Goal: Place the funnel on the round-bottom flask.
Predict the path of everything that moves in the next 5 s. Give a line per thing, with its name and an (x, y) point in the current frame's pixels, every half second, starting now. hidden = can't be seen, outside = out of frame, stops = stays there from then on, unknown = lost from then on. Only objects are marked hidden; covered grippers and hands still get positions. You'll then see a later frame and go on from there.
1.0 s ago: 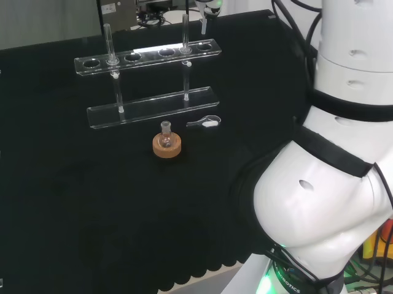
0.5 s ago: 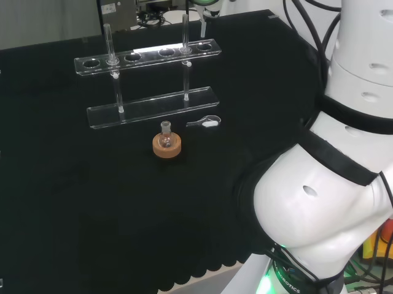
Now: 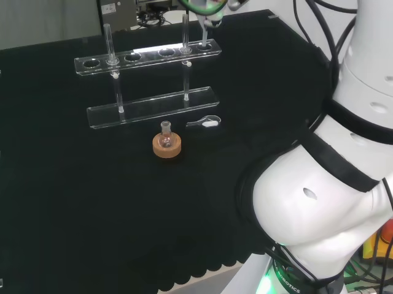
translucent plastic funnel: (204, 17) (183, 48) (176, 65) (171, 77) (167, 85) (163, 91) (161, 95) (159, 99) (160, 100) (161, 101) (163, 103)
robot's hand: (216, 12) (194, 42) (185, 59) (180, 70) (175, 80) (172, 85) (169, 89) (166, 93) (167, 93) (168, 94) (170, 96)

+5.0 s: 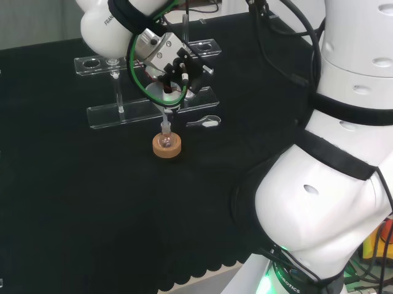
translucent plastic funnel: (163, 103) (162, 104) (164, 106) (164, 109) (163, 110) (163, 112) (162, 112) stops
robot's hand: (170, 96) (169, 97) (170, 99) (167, 104) (165, 106) (163, 105) (162, 106) (162, 107) (164, 108) (164, 109) (161, 107)

